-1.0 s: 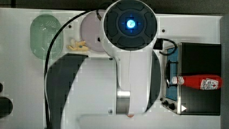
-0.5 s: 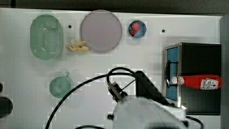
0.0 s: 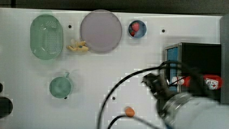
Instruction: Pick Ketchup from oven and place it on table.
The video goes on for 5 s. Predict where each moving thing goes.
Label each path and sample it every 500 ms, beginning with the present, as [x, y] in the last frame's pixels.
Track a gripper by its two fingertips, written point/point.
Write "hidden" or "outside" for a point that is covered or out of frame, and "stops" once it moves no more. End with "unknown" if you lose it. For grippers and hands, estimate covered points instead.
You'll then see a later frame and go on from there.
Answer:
red ketchup bottle: [199, 82] [199, 82] [199, 82] [199, 82] [200, 81] [202, 78] [202, 75] [192, 57] hidden hidden hidden
gripper: [164, 109]/[151, 83] [189, 99]/[184, 75] [208, 95]/[207, 74] [208, 95]/[210, 77] [203, 92]/[204, 74] [203, 86]/[204, 72] [209, 86]/[210, 72] [212, 70]/[209, 52] [150, 49]/[137, 32] [106, 71]/[96, 61] [115, 79]/[108, 70]

